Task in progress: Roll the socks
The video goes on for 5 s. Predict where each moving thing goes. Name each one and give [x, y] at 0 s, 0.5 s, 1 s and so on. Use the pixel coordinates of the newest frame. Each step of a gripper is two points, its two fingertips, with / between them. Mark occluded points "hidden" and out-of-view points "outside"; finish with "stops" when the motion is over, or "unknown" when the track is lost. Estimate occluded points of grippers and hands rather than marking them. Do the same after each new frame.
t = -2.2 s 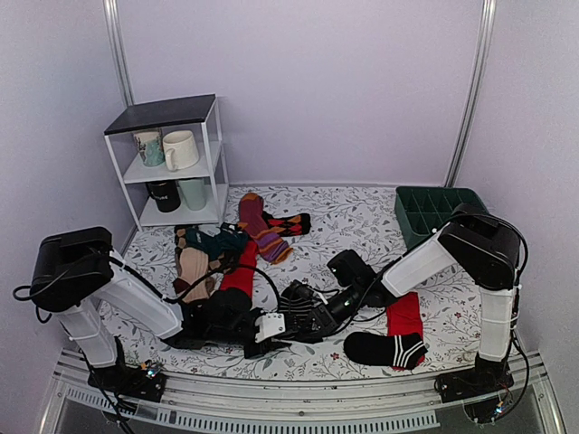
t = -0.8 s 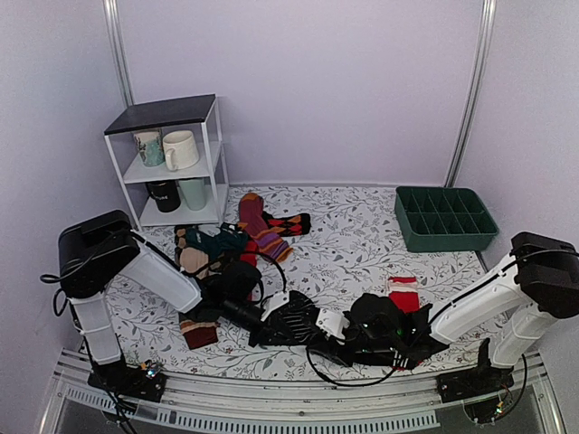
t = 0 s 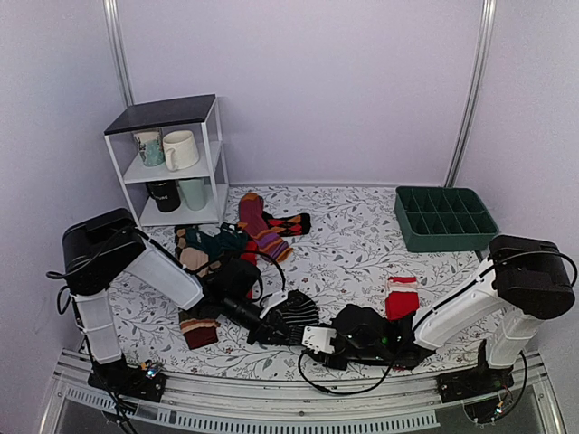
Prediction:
robot's left gripper: [295, 342]/[295, 342] [294, 341]/[294, 343] [277, 315]/[279, 327] [286, 328]/[287, 340] [288, 331]/[289, 342] [291, 336]/[291, 337] [295, 335]/[295, 335] [296, 336]/[296, 336] [296, 336]/[296, 336] [283, 327]/[285, 335] [281, 329]/[282, 340]
robot's right gripper: [304, 351]/[307, 337] [302, 344]/[303, 342] [303, 341]/[304, 339] [301, 340]/[301, 339] [301, 340]/[302, 340] [302, 340]/[302, 340] [315, 329]/[320, 319] [309, 344]/[313, 327] [309, 335]/[310, 331] [308, 336]/[308, 335] [304, 336]/[305, 336]

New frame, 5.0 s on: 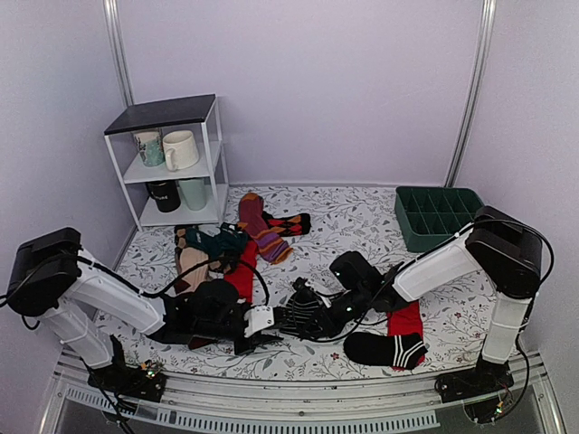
robot's left gripper: [281, 329]/[282, 340] [286, 324]/[288, 337] [291, 330]/[292, 341] [295, 336]/[295, 338] [303, 337]/[303, 338] [300, 345]/[300, 345] [300, 347]/[300, 347] [299, 340]/[299, 347] [277, 330]/[277, 340] [292, 328]/[292, 339] [299, 334]/[299, 344]
robot's right gripper: [304, 336]/[305, 336] [303, 339]/[304, 339] [303, 341]/[304, 341] [304, 341]/[304, 341] [316, 335]/[321, 326] [313, 342]/[317, 325] [314, 348]/[319, 333] [313, 347]/[313, 345] [311, 341]/[312, 340] stops

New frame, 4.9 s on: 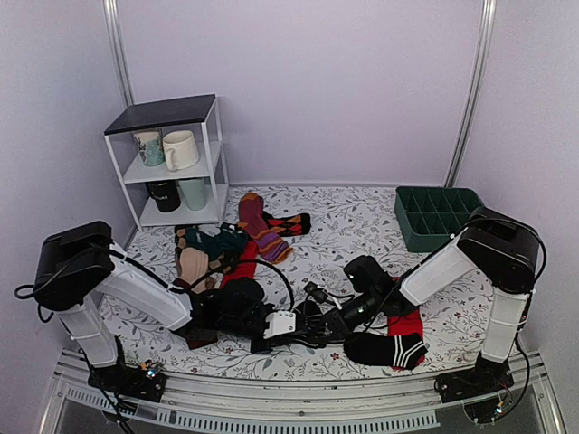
robot's left gripper: [298, 333]/[298, 343] [301, 340]/[301, 340] [301, 350]/[301, 350] [301, 350]/[301, 350] [301, 351]/[301, 351] [296, 340]/[295, 350] [286, 324]/[287, 337] [304, 331]/[304, 345] [300, 336]/[300, 347] [302, 344]/[302, 344] [304, 347]/[304, 347]
robot's right gripper: [312, 342]/[312, 341] [311, 342]/[313, 341] [325, 331]/[330, 322] [313, 357]/[317, 338] [311, 357]/[315, 342] [309, 351]/[310, 348] [315, 343]/[316, 341] [311, 345]/[312, 344] [311, 345]/[312, 344] [311, 343]/[315, 338] [320, 348]/[324, 334]

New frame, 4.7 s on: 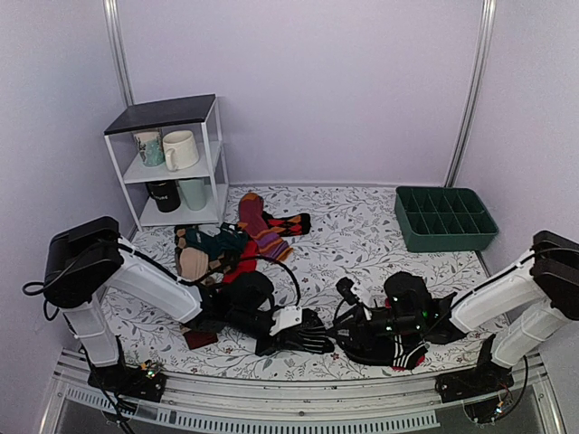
robot's left gripper: [303, 348]/[303, 348] [304, 348]/[304, 348] [303, 348]/[303, 348] [291, 338]/[291, 345] [283, 330]/[284, 340] [296, 336]/[297, 345] [301, 336]/[302, 337] [308, 342]/[308, 342] [309, 344]/[309, 344] [308, 345]/[308, 345] [307, 339]/[306, 346]
robot's right gripper: [328, 333]/[333, 325] [316, 358]/[319, 343] [315, 355]/[318, 342] [314, 346]/[315, 345] [315, 341]/[315, 340] [315, 342]/[315, 342] [315, 342]/[316, 342] [324, 339]/[328, 334] [317, 357]/[321, 342] [320, 349]/[324, 336] [320, 347]/[322, 344]

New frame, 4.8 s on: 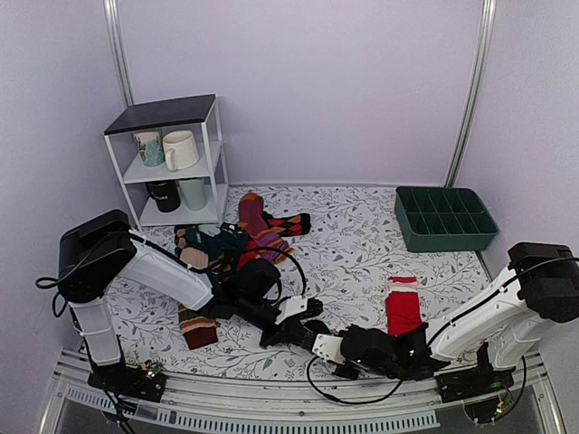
robot's left gripper: [308, 345]/[308, 345] [281, 323]/[284, 337] [287, 324]/[288, 338] [300, 333]/[300, 347] [302, 330]/[302, 345] [304, 330]/[304, 344] [307, 337]/[307, 337] [313, 338]/[313, 338] stops
robot's right gripper: [322, 347]/[324, 343] [318, 347]/[320, 344] [315, 342]/[316, 340] [313, 342]/[314, 341] [313, 342]/[314, 341] [313, 343]/[314, 342] [314, 341]/[316, 339] [330, 331]/[340, 319] [326, 345]/[335, 328] [311, 344]/[320, 328] [312, 343]/[320, 330]

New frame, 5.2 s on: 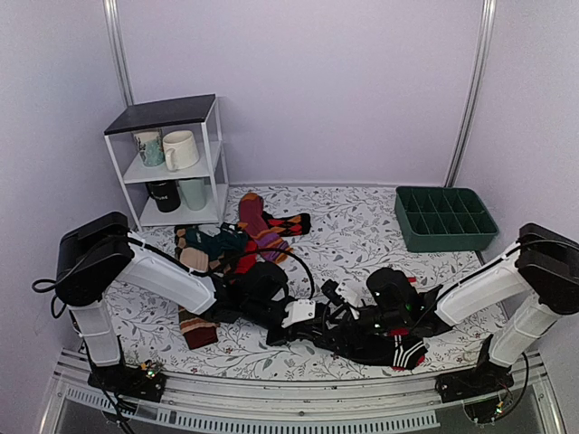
robot's right gripper: [315, 344]/[329, 321] [320, 342]/[330, 317] [330, 334]/[334, 319] [330, 339]/[339, 322] [337, 339]/[353, 317] [328, 345]/[339, 326] [326, 340]/[332, 330] [323, 339]/[329, 328] [328, 338]/[339, 324] [335, 344]/[346, 327] [325, 341]/[332, 326]

